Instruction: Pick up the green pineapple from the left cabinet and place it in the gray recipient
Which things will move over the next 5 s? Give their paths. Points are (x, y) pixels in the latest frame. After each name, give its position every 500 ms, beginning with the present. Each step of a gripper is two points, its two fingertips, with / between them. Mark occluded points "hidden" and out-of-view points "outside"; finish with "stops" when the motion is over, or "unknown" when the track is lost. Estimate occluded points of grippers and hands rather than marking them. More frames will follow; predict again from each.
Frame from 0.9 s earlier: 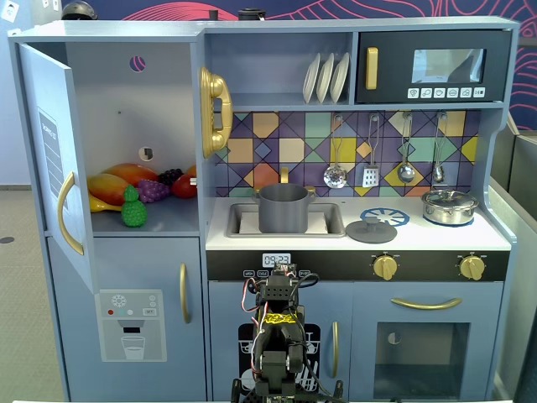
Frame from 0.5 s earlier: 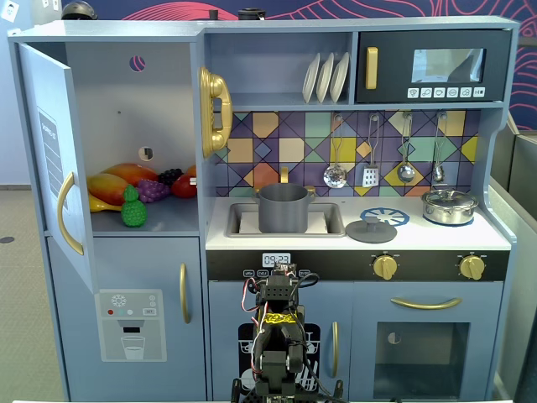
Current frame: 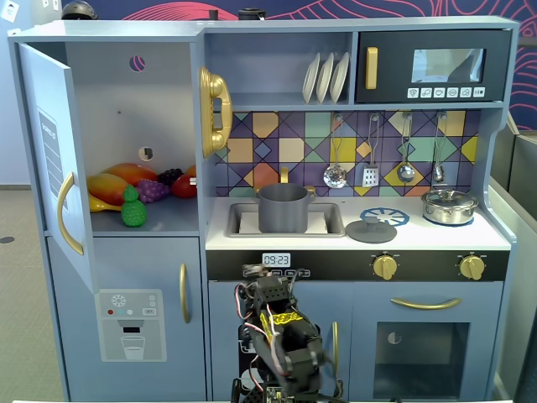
green toy pineapple: (133, 208) (133, 208) (133, 208) (133, 208) (132, 207) (125, 200) (205, 169) (263, 155) hidden hidden (289, 206)
black robot gripper: (247, 286)/(254, 285) (144, 266)/(153, 264) (127, 228)/(158, 216) (120, 220)/(154, 208) (112, 217)/(143, 207) (110, 206)/(137, 200) (191, 174)/(218, 165) (252, 157)/(277, 156) (259, 165)/(288, 164) (267, 172)/(299, 172) (277, 262)/(295, 262)

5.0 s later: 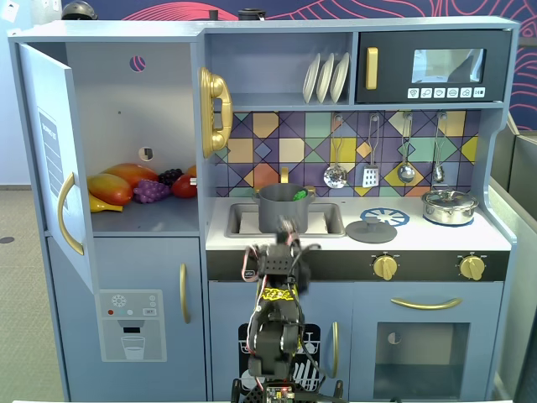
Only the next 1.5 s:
black robot gripper: (277, 262)/(295, 262) (279, 294)/(287, 294) (278, 288)/(286, 288) (278, 284)/(285, 284)

